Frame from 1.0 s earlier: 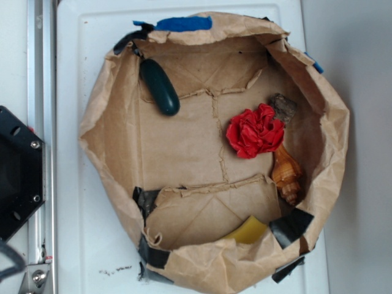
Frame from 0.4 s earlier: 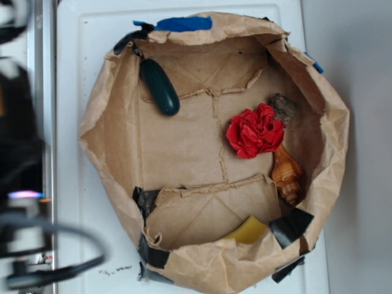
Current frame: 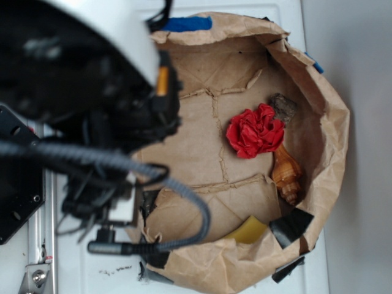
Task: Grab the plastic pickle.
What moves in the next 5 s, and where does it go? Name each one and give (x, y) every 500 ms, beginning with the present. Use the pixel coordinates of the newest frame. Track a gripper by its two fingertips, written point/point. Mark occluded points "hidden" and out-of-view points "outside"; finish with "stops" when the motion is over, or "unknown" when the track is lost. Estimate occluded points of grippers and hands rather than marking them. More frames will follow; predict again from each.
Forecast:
robot gripper: (138, 77)/(126, 150) (168, 66)/(128, 125) (175, 64)/(129, 119) (222, 69)/(182, 112) (202, 79)/(162, 114) (185, 80)/(147, 110) (181, 77)/(144, 104) (178, 79)/(147, 101) (175, 82)/(151, 98) (169, 87)/(151, 105) (160, 94)/(150, 119)

